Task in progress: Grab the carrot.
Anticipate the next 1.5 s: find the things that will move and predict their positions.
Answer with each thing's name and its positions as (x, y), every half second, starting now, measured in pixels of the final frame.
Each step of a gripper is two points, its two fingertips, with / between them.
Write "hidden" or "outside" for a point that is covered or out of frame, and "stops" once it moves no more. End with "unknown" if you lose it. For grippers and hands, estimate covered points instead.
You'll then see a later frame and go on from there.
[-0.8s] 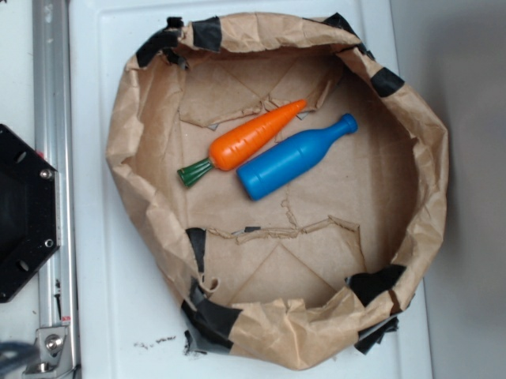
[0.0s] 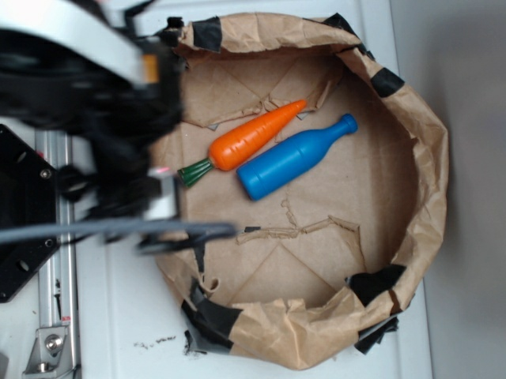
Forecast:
blue plastic bottle: (293, 159) (293, 159) (315, 166) (321, 161)
black robot gripper: (123, 75)/(142, 170) (228, 101)/(261, 190) (241, 117)/(273, 197) (260, 118)/(285, 181)

